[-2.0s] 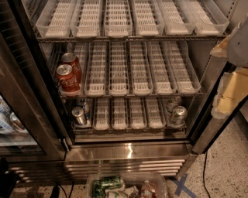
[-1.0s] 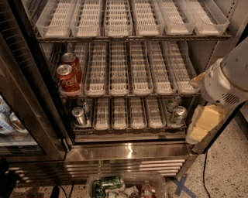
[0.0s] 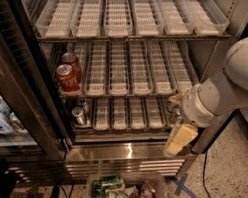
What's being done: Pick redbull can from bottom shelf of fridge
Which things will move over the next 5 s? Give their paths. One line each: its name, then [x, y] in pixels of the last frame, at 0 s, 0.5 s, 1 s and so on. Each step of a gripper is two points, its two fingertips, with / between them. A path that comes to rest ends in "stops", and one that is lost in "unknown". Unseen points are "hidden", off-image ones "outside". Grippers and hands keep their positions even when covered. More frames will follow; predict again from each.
robot gripper: [169, 99]/[167, 155] [152, 111]/[145, 160] [138, 115]/[127, 162] [129, 116]/[118, 161] [127, 116]/[115, 162] [118, 117]/[107, 159] [109, 117]/[98, 157] [108, 119]/[94, 159] [107, 122]/[90, 160] [107, 121]/[86, 157] [108, 112]/[82, 145]

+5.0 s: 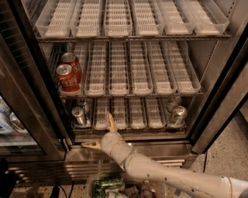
robot gripper: [108, 112]/[82, 145] [108, 109]/[77, 138] [106, 114]/[74, 140] [98, 118]/[63, 143] [96, 119]/[59, 142] [96, 118]/[61, 139] [95, 116]/[65, 134] [88, 118]/[74, 126] [84, 119]/[77, 123] [85, 118]/[73, 125] [84, 118]/[70, 125]

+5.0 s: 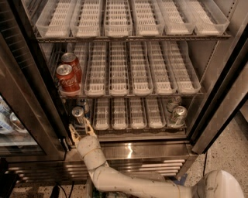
robot gripper: [84, 118]/[70, 125] [85, 117]/[69, 124] [86, 115]/[69, 123] [88, 114]/[71, 121] [88, 113]/[72, 120] [87, 114]/[72, 119] [86, 114]/[73, 119] [86, 114]/[73, 119] [86, 113]/[73, 119] [88, 109]/[75, 118] [88, 109]/[75, 118]

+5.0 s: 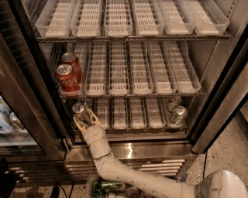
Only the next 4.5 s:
red bull can: [82, 113] [85, 119] [88, 126] [94, 128] [100, 126] [105, 125] [107, 124] [117, 113] [127, 106] [127, 107]
red bull can: [84, 108] [82, 112] [80, 116] stops
robot gripper: [88, 109]/[75, 118] [91, 116]/[77, 125] [94, 122]/[80, 132] [102, 123]/[88, 135] [106, 119]/[96, 134] [108, 116]/[101, 133] [110, 115]/[103, 133] [121, 105]/[114, 123] [131, 97]/[124, 116] [130, 97]/[123, 116]

